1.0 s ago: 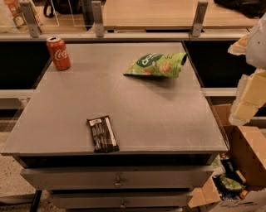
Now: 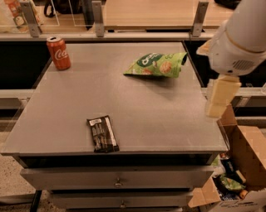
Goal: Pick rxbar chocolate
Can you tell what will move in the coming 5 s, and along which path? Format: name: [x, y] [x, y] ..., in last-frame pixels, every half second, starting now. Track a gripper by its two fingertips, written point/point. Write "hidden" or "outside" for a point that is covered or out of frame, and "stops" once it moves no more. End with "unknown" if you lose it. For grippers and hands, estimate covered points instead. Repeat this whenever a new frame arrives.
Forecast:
robot gripper: [197, 52]/[211, 119] [165, 56]/[191, 117] [136, 62]/[175, 117] [119, 75]/[168, 122] [111, 86]/[166, 128] [90, 100]/[155, 128] [67, 116]/[139, 128] [63, 127]/[132, 130] [69, 135]/[129, 132] [71, 135]/[128, 132] [75, 133]/[126, 131]

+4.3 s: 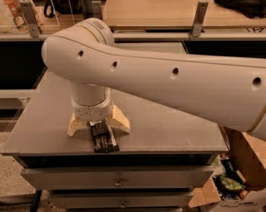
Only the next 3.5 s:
black rxbar chocolate bar: [103, 135] [103, 135] [103, 135] [103, 135] [105, 137] [105, 137] [107, 128] [110, 120]
robot gripper: [70, 135]/[129, 132] [74, 134]/[127, 131] [77, 132]/[125, 131] [84, 130]/[122, 130] [95, 129]/[118, 128] [95, 129]/[117, 128] [98, 119]/[119, 119] [100, 110]/[122, 111]

